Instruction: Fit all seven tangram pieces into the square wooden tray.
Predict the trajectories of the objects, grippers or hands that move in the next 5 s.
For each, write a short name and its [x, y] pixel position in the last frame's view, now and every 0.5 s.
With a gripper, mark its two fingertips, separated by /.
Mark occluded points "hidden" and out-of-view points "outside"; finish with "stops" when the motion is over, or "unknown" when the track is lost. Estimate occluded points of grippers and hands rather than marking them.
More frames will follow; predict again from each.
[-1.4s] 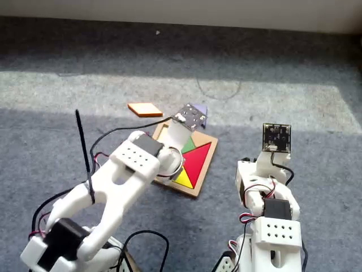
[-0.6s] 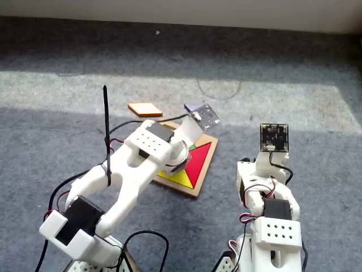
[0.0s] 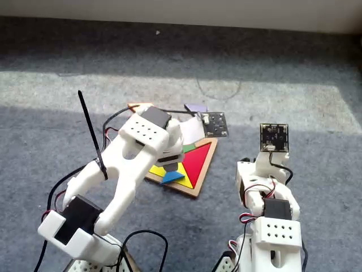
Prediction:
blue triangle: [171, 177] [174, 173] [176, 170] [178, 168] hidden hidden hidden hidden [169, 150] stops
left gripper: [161, 163]/[170, 160] [160, 165]/[168, 161] [160, 167]/[166, 163] [163, 170]/[169, 165] [168, 174]/[174, 169] [167, 172]/[172, 167] [164, 161]/[169, 157] [157, 151]/[161, 147] [151, 149]/[155, 144] [152, 151]/[156, 146] [148, 145]/[152, 140]

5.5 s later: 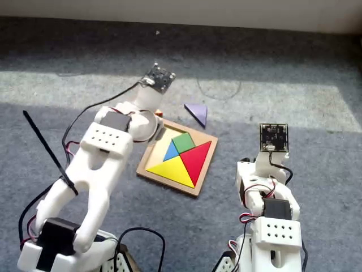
orange parallelogram: [145, 110] [145, 110] [145, 110] [145, 110] [145, 110] [146, 110] [147, 110] hidden [136, 116] [143, 129] [154, 149]
left gripper: [143, 139]/[147, 134] [133, 119]/[138, 112] [133, 114]/[144, 104] [134, 110]/[146, 99] [135, 111]/[147, 100] [137, 114]/[148, 105] [141, 114]/[148, 108] [138, 113]/[143, 109] [133, 117]/[138, 113] [140, 131]/[146, 127] [152, 150]/[158, 147]

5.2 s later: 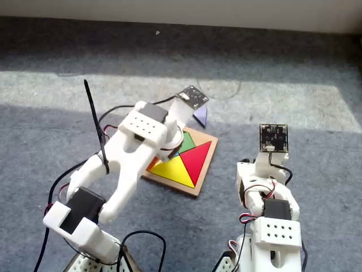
left gripper: [156, 158]/[161, 155] [158, 154]/[164, 152] [156, 151]/[161, 149] [153, 149]/[158, 147] [157, 151]/[165, 144] [158, 151]/[166, 144] [158, 147]/[165, 141] [141, 142]/[145, 135] [115, 151]/[117, 144] [98, 166]/[99, 160] [90, 171]/[90, 165]
right gripper: [244, 162]/[247, 159] [244, 162]/[247, 159] [244, 162]/[247, 159] [244, 162]/[247, 159] [244, 162]/[247, 159] [244, 162]/[247, 159] [244, 162]/[247, 159] [244, 162]/[247, 159] [245, 160]/[249, 157] [242, 151]/[245, 147] [234, 137]/[234, 129]

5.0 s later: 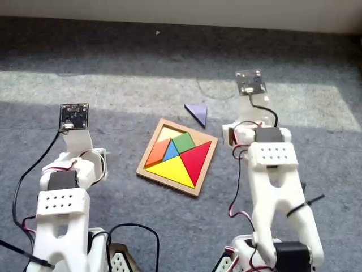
purple triangle: [197, 113] [197, 113] [197, 113] [197, 111] [197, 110] [198, 110] [221, 121] [230, 125] [214, 120] [188, 142] [177, 138]
left gripper: [90, 171]/[90, 165] [85, 171]/[84, 165] [82, 171]/[81, 165] [82, 171]/[81, 165] [82, 171]/[81, 165] [81, 171]/[81, 165] [81, 171]/[81, 165] [81, 171]/[81, 165] [81, 171]/[80, 164] [78, 171]/[77, 165] [77, 171]/[76, 165]
right gripper: [234, 137]/[234, 129] [201, 121]/[200, 107] [198, 117]/[196, 104] [198, 116]/[197, 104] [198, 115]/[197, 105] [199, 114]/[199, 107] [221, 125]/[221, 117] [230, 128]/[230, 121] [216, 124]/[215, 117] [193, 146]/[190, 140] [184, 143]/[180, 138]

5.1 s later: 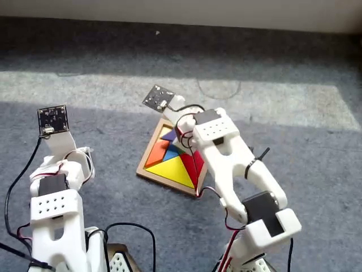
purple triangle: [176, 136] [179, 138] [179, 138] [179, 138] [179, 138] [179, 138] [179, 138] [179, 138] [176, 134] [168, 120] [168, 121]
left gripper: [77, 171]/[76, 165] [77, 171]/[76, 165] [79, 171]/[78, 164] [81, 170]/[80, 164] [88, 166]/[88, 160] [117, 144]/[118, 138] [149, 128]/[152, 123] [171, 140]/[175, 135] [174, 137]/[178, 133] [164, 126]/[167, 122] [165, 132]/[169, 128]
right gripper: [183, 141]/[179, 136] [186, 142]/[179, 134] [201, 147]/[196, 140] [215, 153]/[214, 147] [228, 156]/[229, 152] [234, 151]/[237, 148] [238, 146]/[242, 144] [243, 144]/[247, 142] stops

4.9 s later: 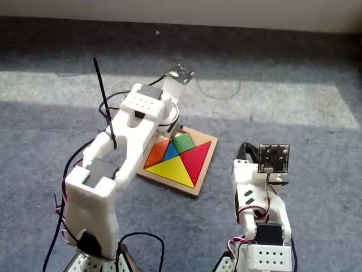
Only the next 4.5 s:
purple triangle: [168, 121] [169, 121] [169, 121] [170, 121] [170, 121] [170, 122] [170, 123] [171, 127] [171, 132] hidden
left gripper: [166, 133]/[170, 128] [163, 131]/[167, 126] [161, 129]/[164, 124] [159, 127]/[162, 123] [158, 126]/[162, 121] [159, 127]/[162, 123] [160, 130]/[163, 125] [160, 135]/[163, 131] [159, 141]/[163, 137] [163, 144]/[167, 140]

